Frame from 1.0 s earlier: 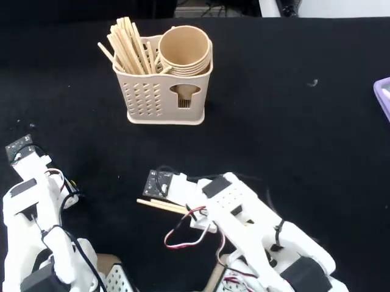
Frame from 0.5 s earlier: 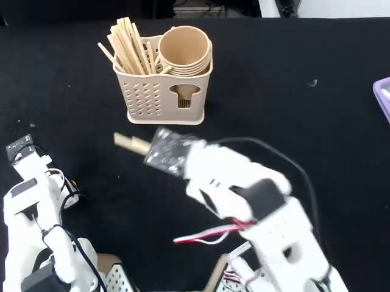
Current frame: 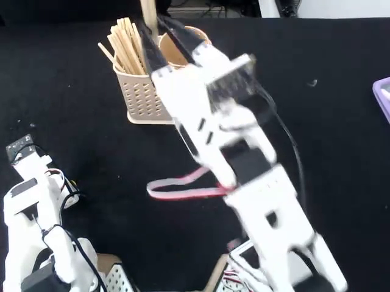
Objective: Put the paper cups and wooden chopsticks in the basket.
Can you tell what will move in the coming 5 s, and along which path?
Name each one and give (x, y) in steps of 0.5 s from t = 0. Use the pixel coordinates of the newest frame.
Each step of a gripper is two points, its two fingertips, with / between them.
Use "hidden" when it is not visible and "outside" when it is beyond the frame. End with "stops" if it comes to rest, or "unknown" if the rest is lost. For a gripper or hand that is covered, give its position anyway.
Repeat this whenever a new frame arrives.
wooden chopstick: (148, 11) (121, 17) (125, 36) (136, 63) stops
wooden chopstick: (153, 18) (124, 20) (128, 39) (140, 64) stops
left gripper: (65, 192)/(69, 189) (65, 192)/(69, 189) (65, 192)/(69, 189) (64, 192)/(69, 189) (60, 191)/(66, 189) (69, 202)/(74, 200) (70, 210)/(75, 208) (70, 211)/(75, 209) (79, 208)/(83, 207) (93, 204)/(98, 204) (96, 203)/(101, 203)
right gripper: (141, 21)/(158, 16) (110, 7)/(124, 5) (122, 30)/(136, 25) (159, 49)/(177, 42) (233, 129)/(240, 127) (247, 169)/(261, 169) (251, 192)/(258, 191) (253, 198)/(258, 197) (255, 199)/(260, 198) stops

